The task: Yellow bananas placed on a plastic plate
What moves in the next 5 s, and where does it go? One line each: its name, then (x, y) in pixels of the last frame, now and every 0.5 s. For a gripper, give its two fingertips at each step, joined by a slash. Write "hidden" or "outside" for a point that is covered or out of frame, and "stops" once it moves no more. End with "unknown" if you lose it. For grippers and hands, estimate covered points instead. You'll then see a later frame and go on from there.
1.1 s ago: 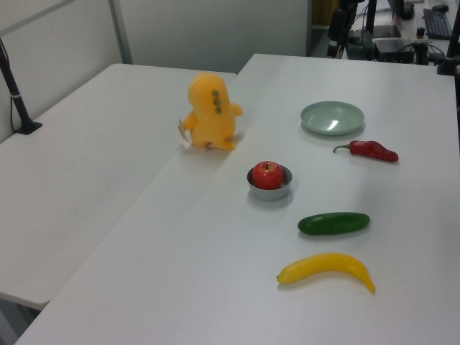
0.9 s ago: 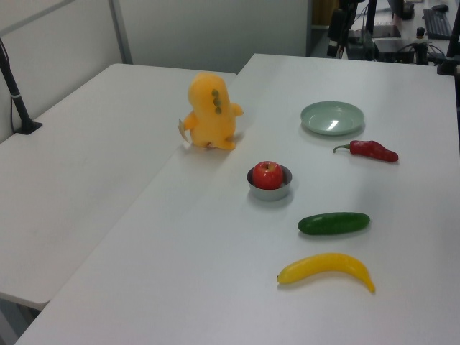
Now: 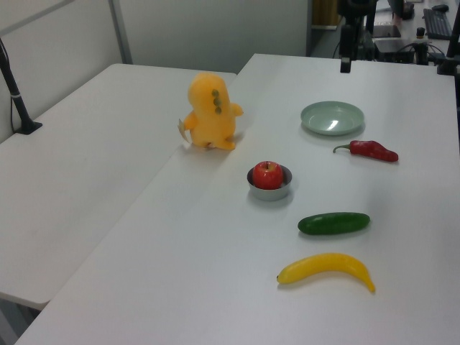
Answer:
yellow banana: (326, 267) (326, 267) (326, 267) (326, 267) (326, 267) (327, 266) (326, 263) (318, 242) (303, 168) (311, 81) (331, 54)
gripper: (351, 61)/(344, 73) (356, 116)/(358, 132) (350, 162)/(360, 182) (329, 207)/(334, 231) (332, 234)/(336, 261) (337, 242)/(341, 270) (338, 255)/(339, 266) (329, 243)/(330, 254) (318, 164)/(315, 172) (330, 81)/(326, 86) (343, 53)/(341, 56)

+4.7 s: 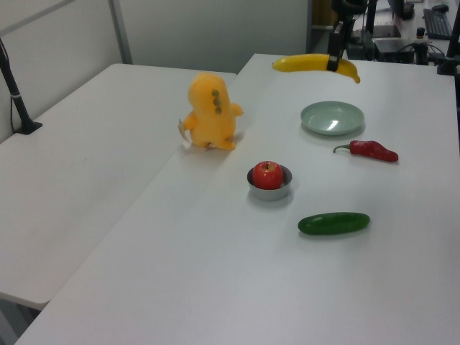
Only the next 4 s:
yellow banana: (318, 65) (338, 49) (328, 74) (324, 98) (326, 112) stops
gripper: (335, 66)/(331, 71) (350, 50)/(348, 53) (343, 71)/(340, 75) (335, 99)/(332, 104) (340, 108)/(337, 114) (342, 91)/(335, 104) (354, 48)/(342, 56) (362, 23)/(347, 26) (351, 43)/(337, 50)

